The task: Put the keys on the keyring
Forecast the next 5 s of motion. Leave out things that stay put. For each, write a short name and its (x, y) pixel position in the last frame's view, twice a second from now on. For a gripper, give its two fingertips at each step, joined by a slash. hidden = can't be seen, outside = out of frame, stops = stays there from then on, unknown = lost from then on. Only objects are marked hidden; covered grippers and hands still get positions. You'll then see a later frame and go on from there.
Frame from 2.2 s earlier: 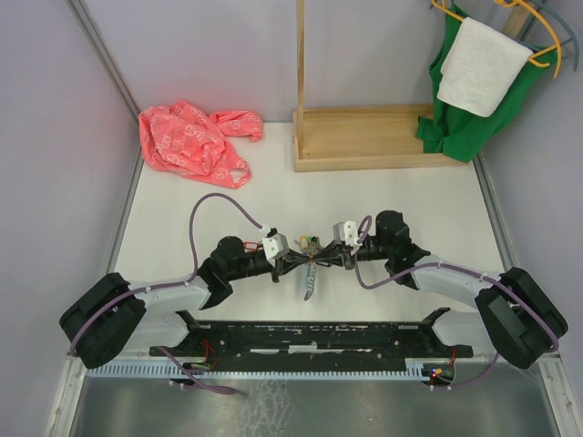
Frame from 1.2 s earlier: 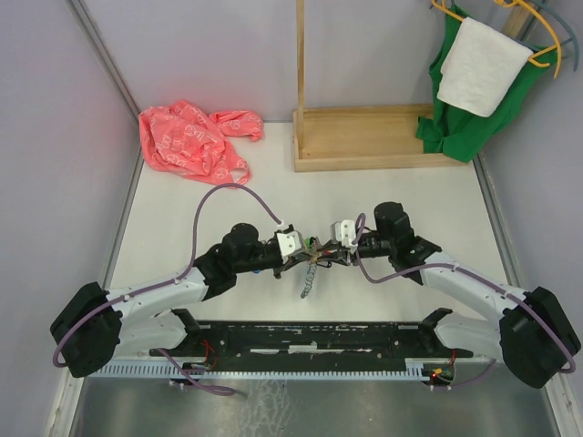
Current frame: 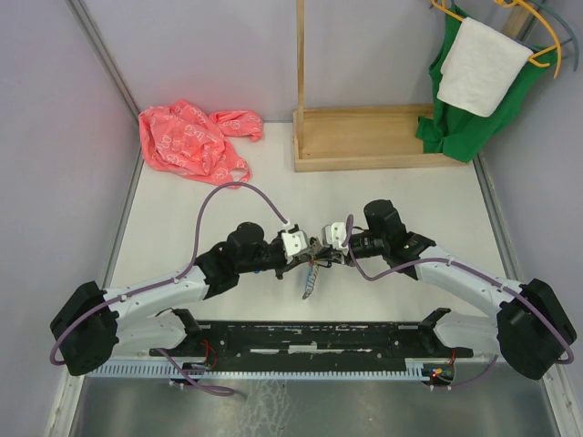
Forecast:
robot's left gripper: (311, 258)/(311, 258) (310, 253)/(311, 256) (287, 232)/(296, 239) (246, 239)/(260, 239) (227, 248)/(240, 245) (242, 252)/(250, 250) (252, 246)/(261, 244) (253, 247)/(261, 245) (245, 245)/(254, 241) (241, 246)/(250, 238) (237, 250)/(244, 242)

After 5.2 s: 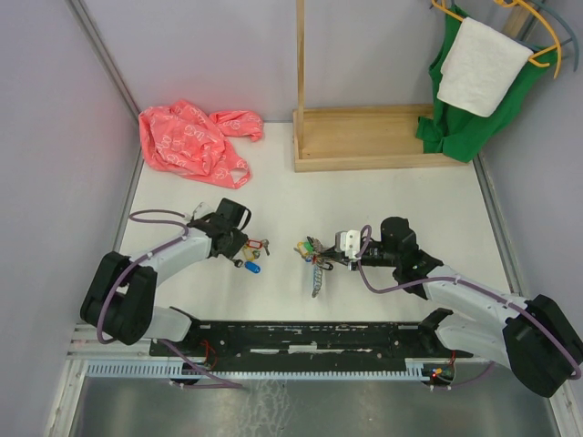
key with blue tag: (247, 266) (247, 266) (247, 266) (247, 266) (247, 266) (247, 266) (247, 265) (247, 259) (249, 258) (252, 261) (258, 268)
key with red tag: (258, 245) (258, 245) (267, 242) (323, 230) (351, 224) stops
key with yellow tag: (251, 254) (251, 254) (258, 250) (302, 230) (328, 226) stops
robot's left gripper: (236, 249)/(242, 243) (240, 248)/(243, 244) (244, 248)/(246, 245) (244, 243)/(244, 243) (244, 240)/(252, 236) (238, 260)/(248, 255) (248, 265)/(258, 261) (265, 238)/(275, 234) (234, 252)/(245, 247) (252, 261)/(260, 257) (258, 267)/(268, 263)

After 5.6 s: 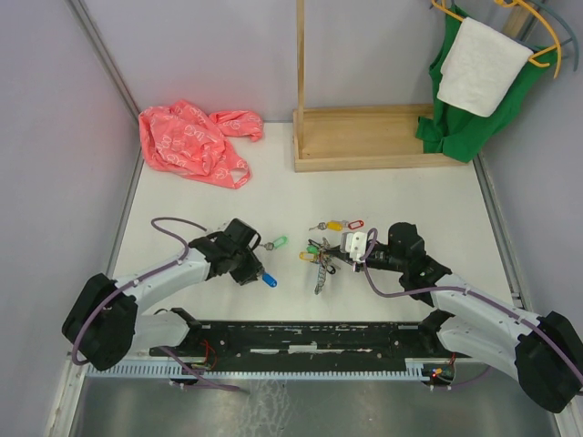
key with blue tag: (265, 277) (265, 277) (265, 276) (258, 262) (257, 246) (269, 243) (288, 248) (301, 257) (306, 261) (310, 264) (311, 264)
robot's left gripper: (256, 277)/(262, 272) (255, 276)/(259, 273) (259, 274)/(259, 274) (252, 261)/(252, 261) (254, 238)/(254, 238) (269, 231)/(269, 231) (292, 240)/(292, 240) (302, 253)/(302, 253) (306, 257)/(306, 257) stops

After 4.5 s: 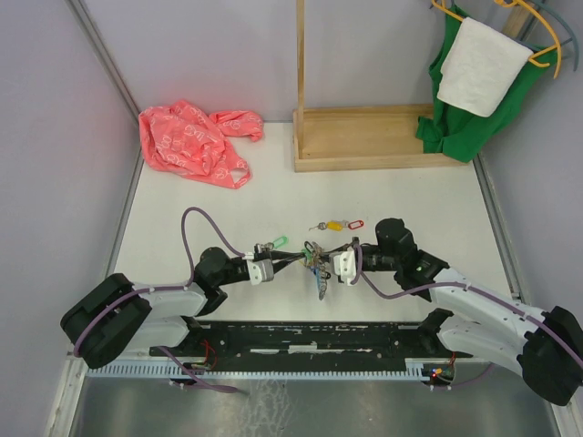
key with blue tag: (310, 264) (311, 264) (312, 264) (312, 264) (311, 263) (309, 261) (308, 258) (307, 256) (299, 255) (286, 258) (280, 280)
robot's left gripper: (305, 254)/(305, 254) (306, 256)/(306, 256) (307, 257)/(307, 257) (307, 257)/(307, 257) (307, 257)/(307, 257) (307, 257)/(307, 257) (307, 255)/(307, 255) (310, 255)/(310, 255) (304, 249)/(304, 249) (283, 253)/(283, 253) (273, 273)/(273, 273)

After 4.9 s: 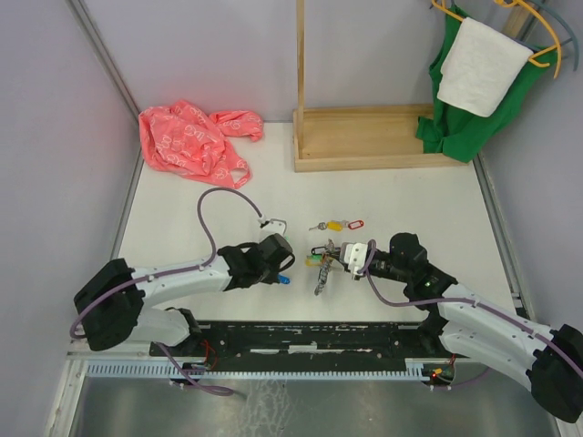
key with blue tag: (281, 279) (280, 283) (280, 284) (280, 284) (281, 285) (281, 285) (281, 281) (277, 248) (287, 251) (297, 257) (305, 264)
robot's left gripper: (273, 271)/(273, 271) (276, 272)/(276, 272) (269, 268)/(279, 268) (273, 271)/(280, 270) (280, 274)/(282, 274) (280, 275)/(282, 274) (280, 273)/(280, 273) (274, 238)/(274, 238) (284, 236)/(284, 236) (301, 253)/(301, 253) (309, 263)/(309, 263)
robot's right gripper: (328, 253)/(328, 253) (328, 254)/(328, 254) (329, 254)/(329, 254) (329, 255)/(329, 255) (329, 255)/(329, 255) (329, 255)/(329, 255) (329, 255)/(329, 255) (326, 257)/(326, 257) (323, 255)/(323, 255) (325, 263)/(325, 263) (321, 263)/(321, 263)

